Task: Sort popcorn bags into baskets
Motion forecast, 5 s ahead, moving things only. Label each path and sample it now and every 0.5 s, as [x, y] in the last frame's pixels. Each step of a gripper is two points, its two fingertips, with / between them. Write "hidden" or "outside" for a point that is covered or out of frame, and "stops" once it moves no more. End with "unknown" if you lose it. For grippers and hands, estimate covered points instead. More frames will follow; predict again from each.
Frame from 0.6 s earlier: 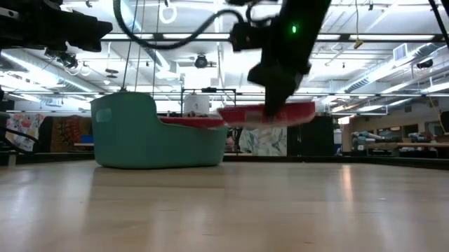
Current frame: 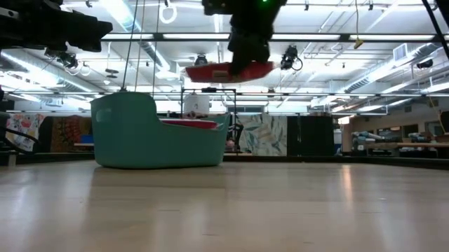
red popcorn bag 1: [229, 72] [208, 93] [187, 114] [185, 115] [185, 115] [182, 114] [179, 116] stops
red popcorn bag 2: [184, 127] [186, 126] [187, 126] [187, 126] [187, 126] [183, 125] [177, 123] stops
robot's left gripper: [112, 27]/[101, 24] [112, 27]/[101, 23] [112, 27]/[101, 23] [112, 29]/[101, 25] [112, 29]/[101, 25] [112, 29]/[101, 25] [112, 30]/[101, 26] [112, 29]/[102, 26] [111, 34]/[101, 30] [107, 38]/[94, 32] [107, 39]/[94, 32]
robot's right gripper: [234, 74]/[235, 72] [194, 88]/[194, 87] [188, 113]/[188, 110] [179, 92]/[182, 86] [191, 106]/[192, 101] [198, 124]/[198, 118] [198, 120]/[200, 114] [216, 119]/[219, 113] [256, 110]/[261, 108] [283, 108]/[288, 112] [293, 112]/[296, 118]

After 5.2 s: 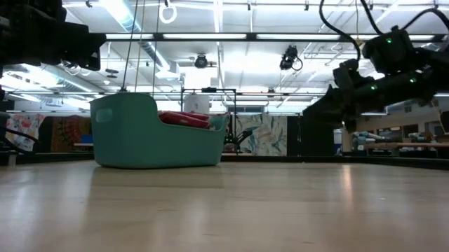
robot's left gripper: [107, 39]/[94, 32] [107, 39]/[94, 32] [117, 47]/[110, 44] [118, 41]/[111, 35] stops
robot's right gripper: [301, 112]/[304, 119] [308, 113]/[311, 120] [312, 111]/[318, 115] stops

